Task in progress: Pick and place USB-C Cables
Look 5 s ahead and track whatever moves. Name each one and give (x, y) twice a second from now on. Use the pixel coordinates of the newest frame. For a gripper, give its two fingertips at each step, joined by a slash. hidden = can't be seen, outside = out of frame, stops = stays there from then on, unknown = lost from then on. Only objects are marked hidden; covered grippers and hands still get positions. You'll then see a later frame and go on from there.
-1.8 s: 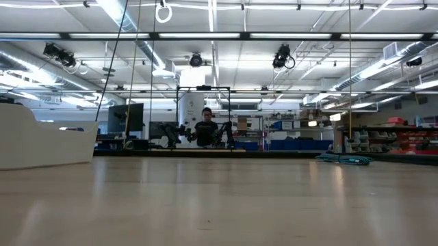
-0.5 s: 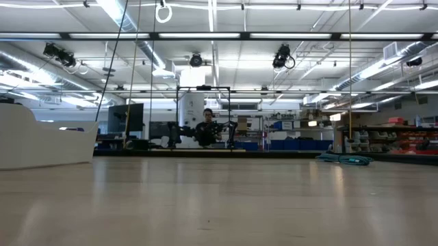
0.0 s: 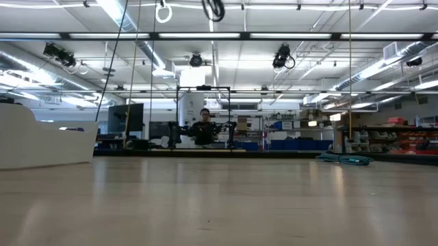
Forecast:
thin black coiled cable: (213, 7) (149, 45) (95, 61) (41, 77) (38, 101) (47, 112) hidden hidden hidden hidden hidden
robot's left gripper: outside (149, 30)/(149, 29) (110, 54)/(110, 54) (57, 67)/(58, 66) (34, 103)/(34, 103) (41, 111)/(44, 111) (74, 87)/(77, 83) outside outside outside outside
robot's right gripper: outside outside outside outside outside outside (252, 27)/(256, 31) (273, 90)/(280, 90) (287, 107)/(295, 106) (330, 143)/(336, 140) (345, 161)/(352, 157)

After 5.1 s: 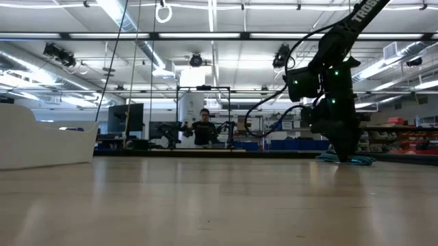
teal braided USB cable: (346, 159) (339, 159) (282, 107) (266, 29) (241, 29) (232, 28) (225, 28) (226, 28) (193, 33) (137, 40) (83, 50)
robot's left gripper: outside outside (171, 4)/outside (173, 21)/(173, 13) (176, 23)/(178, 14) (197, 26)/(201, 13) outside outside outside (174, 1)/outside (90, 42)/(90, 41)
robot's right gripper: (344, 161)/(351, 157) (345, 159)/(345, 159) (289, 110)/(289, 110) (267, 29)/(267, 29) (238, 25)/(238, 26) (222, 20)/(222, 20) (223, 22)/(223, 23) (223, 22)/(223, 23) (223, 20)/(222, 23) (227, 22)/(223, 30) (244, 42)/(237, 56)

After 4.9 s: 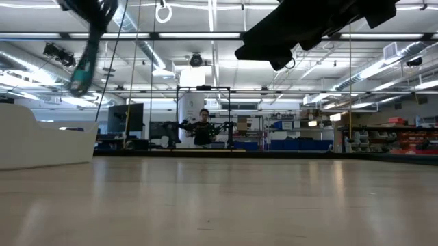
teal braided USB cable: (92, 46) (45, 63) (38, 91) hidden hidden hidden hidden hidden hidden hidden hidden
black bundled USB cable: hidden hidden hidden hidden hidden hidden hidden hidden hidden (421, 53) (358, 43)
robot's left gripper: (108, 31)/(108, 30) (60, 52)/(61, 52) (39, 95)/(39, 95) (28, 116)/(28, 119) (60, 96)/(59, 100) (137, 7)/outside outside outside outside outside outside
robot's right gripper: (244, 43)/(237, 56) (260, 42)/(250, 60) (286, 40)/(271, 61) (302, 32)/(284, 57) (360, 76)/(336, 95) outside outside outside outside outside (322, 34)/(320, 35)

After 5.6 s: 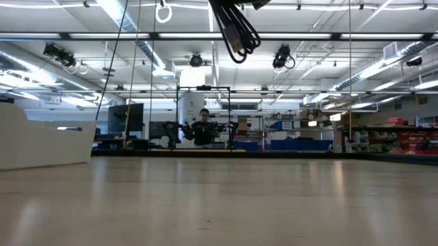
black bundled USB cable: (231, 22) (224, 20) (208, 26) (189, 32) (148, 46) (77, 68) (32, 78) (39, 98) (47, 119) (51, 131) (51, 131)
robot's left gripper: outside outside outside outside (140, 12)/(139, 11) (74, 54)/(74, 54) (28, 63)/(29, 63) (18, 102)/(18, 101) (40, 104)/(39, 106) (78, 88)/(81, 83) (70, 111)/(73, 112)
robot's right gripper: (214, 1)/(213, 2) (207, 2)/(207, 3) (207, 0)/(206, 2) (216, 6)/(212, 11) (253, 53)/(244, 63) (264, 81)/(252, 88) (270, 103)/(256, 106) (268, 101)/(255, 105) (268, 101)/(255, 105) (257, 91)/(246, 98) (253, 85)/(243, 94)

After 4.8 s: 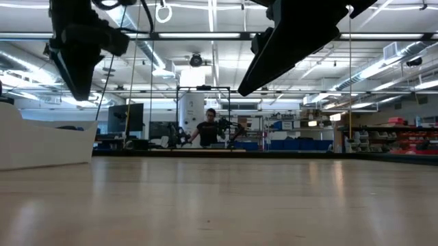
black bundled USB cable: (51, 131) (51, 131) (51, 131) (65, 131) (99, 131) (136, 132) (188, 131) (216, 132) (220, 133) stops
white plastic bin: (35, 139) (35, 139) (35, 139) (51, 139) (87, 139) (128, 141) (180, 142) (210, 143) (214, 143) stops
robot's left gripper: (80, 100)/(85, 99) (59, 125)/(63, 127) (53, 146)/(57, 147) (63, 157)/(65, 157) (100, 150)/(100, 150) (130, 163)/(130, 163) (186, 149)/(186, 149) (217, 162)/(217, 162) (216, 162)/(216, 162) (216, 162)/(216, 162) (212, 165)/(212, 166)
robot's right gripper: (252, 85)/(242, 94) (255, 86)/(244, 95) (255, 86)/(244, 95) (260, 88)/(249, 98) (338, 132)/(320, 135) (403, 119)/(377, 123) outside/(415, 82) outside outside outside outside

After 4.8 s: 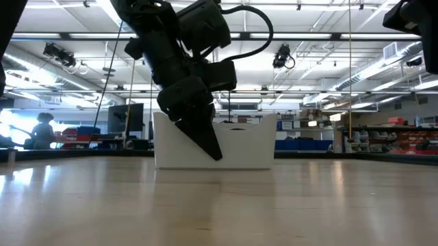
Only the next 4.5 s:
robot's left gripper: (216, 162)/(216, 163) (217, 152)/(217, 152) (215, 156)/(214, 156) (219, 152)/(219, 153) (223, 150)/(223, 150) (223, 150)/(223, 150) (224, 150)/(224, 150) (225, 146)/(226, 146) (227, 78)/(227, 74) (191, 5)/(191, 3)
robot's right gripper: outside outside outside outside outside/(434, 71) outside/(434, 70) outside/(432, 70) outside/(432, 70) outside/(428, 69) (331, 55)/(324, 58)

